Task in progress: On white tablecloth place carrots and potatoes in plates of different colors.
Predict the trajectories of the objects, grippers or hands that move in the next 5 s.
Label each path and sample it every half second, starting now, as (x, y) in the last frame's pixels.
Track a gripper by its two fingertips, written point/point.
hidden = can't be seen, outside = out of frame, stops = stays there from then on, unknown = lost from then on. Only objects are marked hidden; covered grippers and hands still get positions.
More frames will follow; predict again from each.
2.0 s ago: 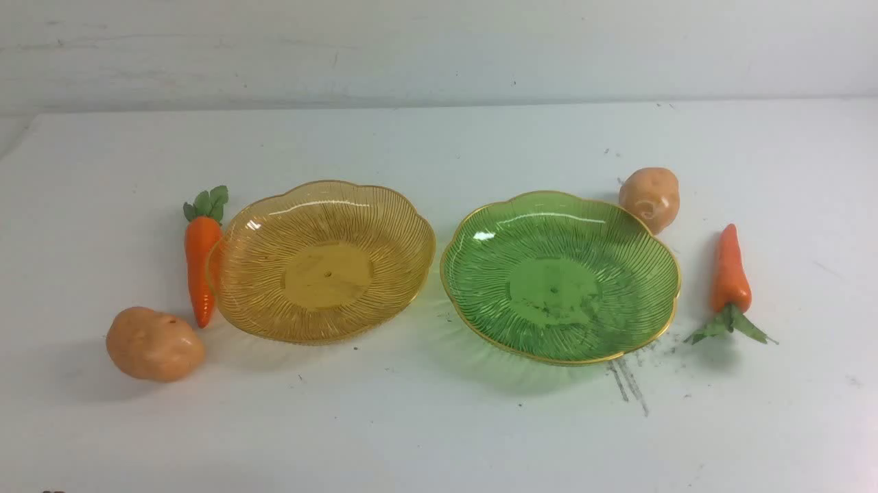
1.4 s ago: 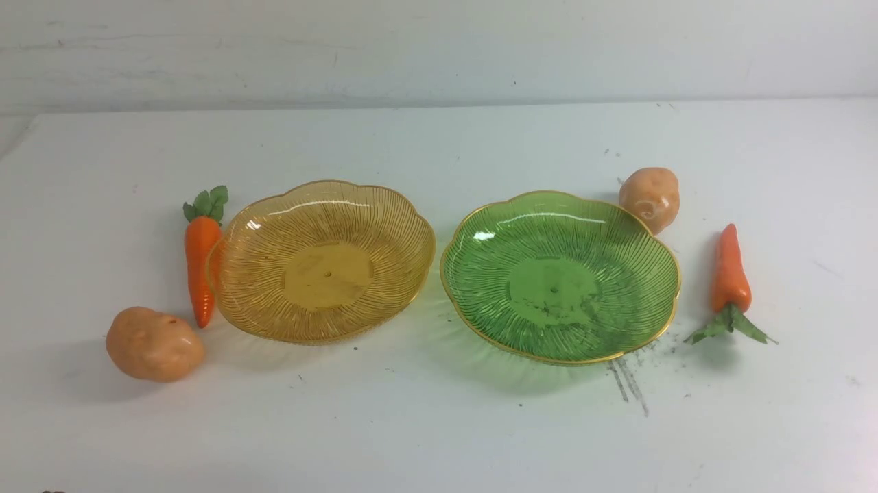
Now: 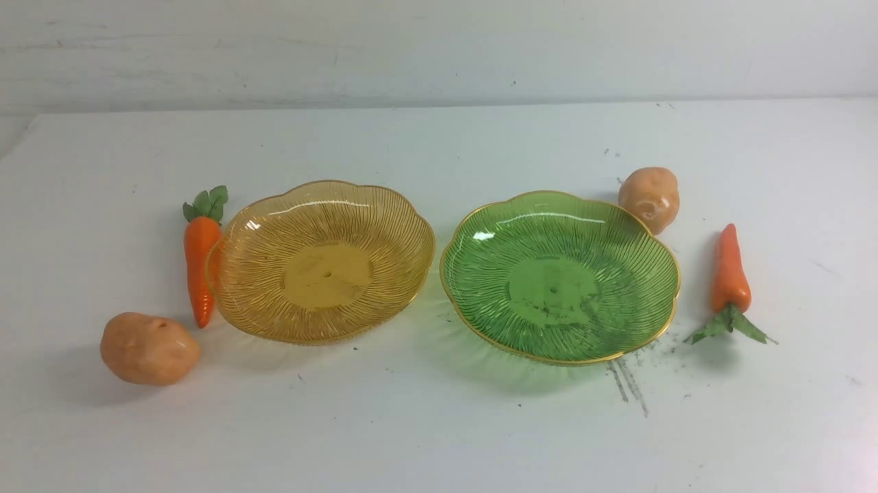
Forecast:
orange carrot with round leaves: (203, 255) (203, 255) (203, 255) (203, 255) (203, 255) (189, 257) (156, 129) (476, 188) (553, 276) (561, 275) (561, 275)
robot's left gripper: outside outside (144, 200)/(145, 200) (156, 156)/(158, 156) (162, 201)/(214, 196) (179, 244)/(216, 238) (147, 106)/(182, 100) (490, 154)/(521, 158) (540, 218)/(595, 234) (511, 63)/(512, 63) (355, 150)/(355, 150)
robot's right gripper: outside outside outside outside outside outside outside outside outside (800, 211)/(819, 214) (708, 265)/(766, 280)

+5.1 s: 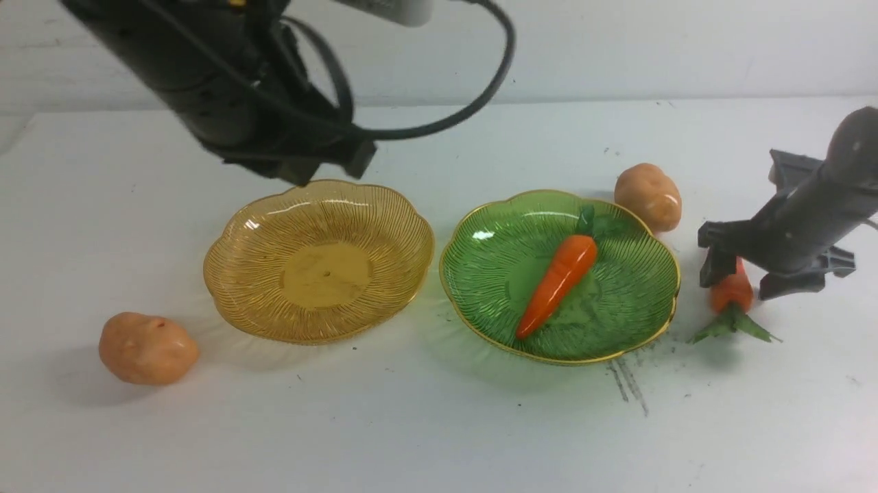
orange carrot with pointed leaves: (731, 289) (736, 234) (627, 283) (603, 293) stops
tan potato: (148, 349) (148, 349) (148, 349) (148, 349) (148, 349) (144, 350) (133, 337) (157, 269) (286, 215) (283, 229) (280, 243)
robot's left gripper: (304, 170)/(304, 170) (166, 188)/(166, 188) (91, 288)/(91, 288) (23, 313)/(25, 313) (103, 348)/(112, 344) (78, 353)/(150, 312) (103, 375)/(168, 336) (125, 244)/(185, 215) (261, 229)/(318, 224) (247, 235)/(307, 232) (253, 241)/(313, 238)
robot's right gripper: (706, 280)/(757, 292) (693, 210)/(726, 215) (592, 254)/(639, 257) (643, 213)/(694, 210) (717, 254)/(729, 253) (722, 324)/(733, 323) (721, 329)/(732, 327) (708, 329)/(719, 327) (703, 308)/(715, 306) (773, 126)/(842, 134) (733, 133)/(806, 148)

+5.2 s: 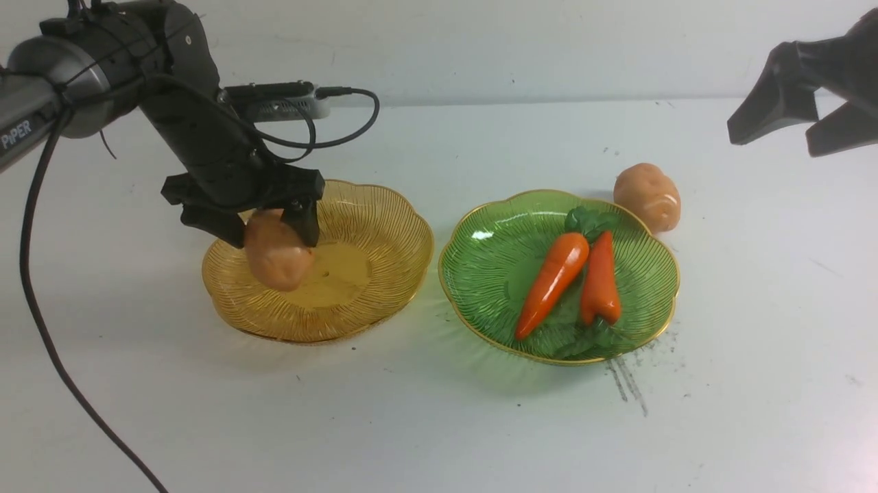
tan potato: (279, 248) (287, 229) (285, 219) stops
tan potato: (648, 199) (648, 199) (648, 199) (648, 199) (637, 201) (517, 212) (397, 222) (296, 265) (257, 290) (273, 287) (274, 287)
robot's left gripper: (251, 242)/(315, 241) (255, 257)/(321, 255) (271, 200)/(272, 200) (215, 124)/(215, 124) (215, 124)/(215, 124) (183, 115)/(183, 115) (155, 92)/(155, 92) (136, 69)/(136, 69) outside outside outside
robot's right gripper: (735, 133)/(806, 147) (736, 133)/(805, 146) (686, 127)/(733, 133) (614, 173)/(664, 177) (624, 189)/(670, 189) (533, 67)/(582, 74) (321, 196)/(372, 185) (320, 215)/(378, 200) outside outside outside

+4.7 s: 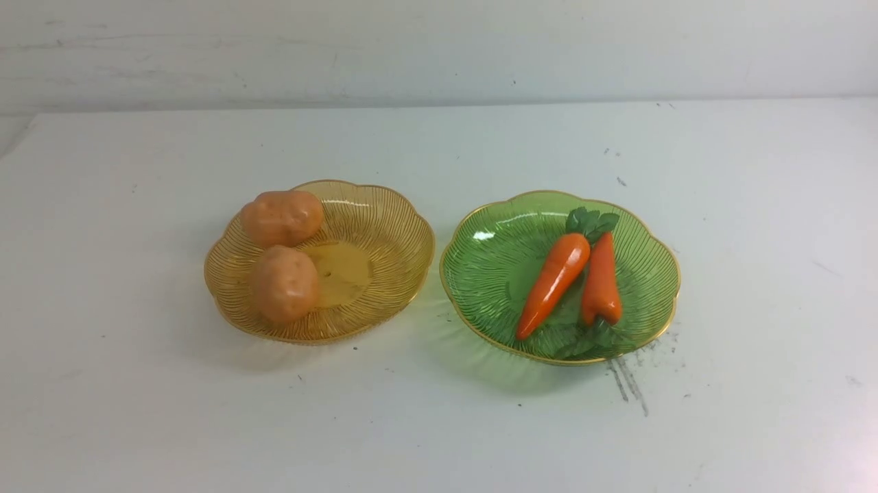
tan potato: (285, 285) (263, 289) (273, 286) stops

